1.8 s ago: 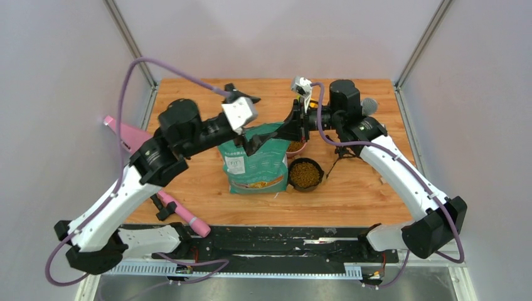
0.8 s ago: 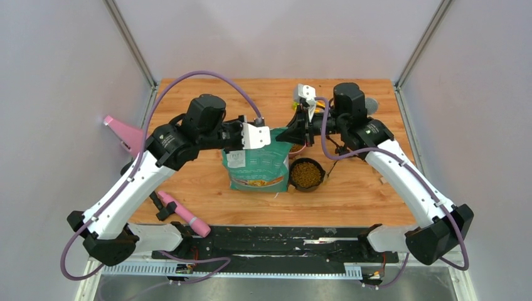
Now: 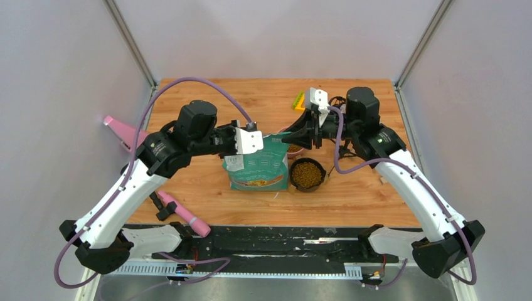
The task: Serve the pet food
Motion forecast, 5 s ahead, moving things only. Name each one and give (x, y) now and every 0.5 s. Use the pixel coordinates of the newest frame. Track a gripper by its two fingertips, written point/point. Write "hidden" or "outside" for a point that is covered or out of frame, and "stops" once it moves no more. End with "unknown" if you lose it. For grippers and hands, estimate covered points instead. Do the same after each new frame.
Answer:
robot's left gripper: (249, 139)/(249, 139) (249, 139)/(249, 139) (248, 139)/(248, 139) (249, 138)/(249, 138) (243, 130)/(244, 135) (238, 136)/(238, 136) (238, 138)/(238, 138) (235, 129)/(235, 129) (241, 114)/(241, 114) (228, 111)/(228, 111) (222, 113)/(222, 113)
robot's right gripper: (281, 140)/(282, 134) (278, 138)/(278, 132) (270, 134)/(271, 133) (261, 135)/(261, 134) (262, 133)/(262, 132) (259, 138)/(259, 131) (248, 130)/(248, 129) (256, 126)/(257, 125) (267, 117)/(267, 116) stops

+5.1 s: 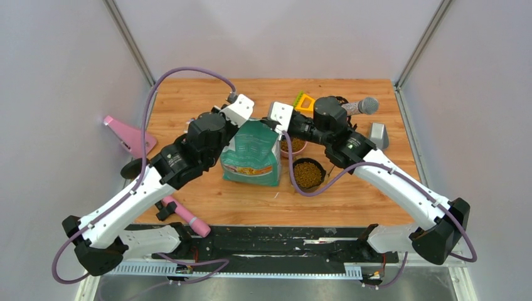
robot's left gripper: (222, 113)/(222, 114) (165, 110)/(197, 118) (190, 91)/(215, 107) (212, 90)/(222, 109) (227, 93)/(232, 113) (240, 107)/(240, 107) (238, 112)/(238, 112) (234, 126)/(234, 126) (234, 128)/(234, 128) (232, 127)/(232, 127) (205, 100)/(223, 125)
robot's right gripper: (264, 119)/(264, 118) (276, 118)/(276, 118) (275, 117)/(275, 116) (274, 117)/(275, 116) (274, 117)/(275, 116) (274, 119)/(275, 118) (277, 118)/(280, 111) (286, 122)/(288, 112) (278, 125)/(278, 117) (278, 120)/(278, 119) (282, 128)/(288, 99)

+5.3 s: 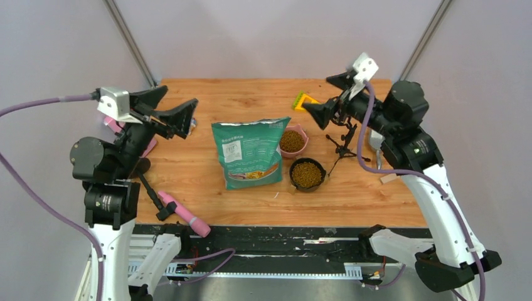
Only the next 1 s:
robot's left gripper: (169, 86)/(196, 97) (162, 116)/(186, 105) (152, 130)/(176, 116)
robot's right gripper: (304, 103)/(326, 79) (419, 77)/(444, 95) (406, 127)/(423, 149)

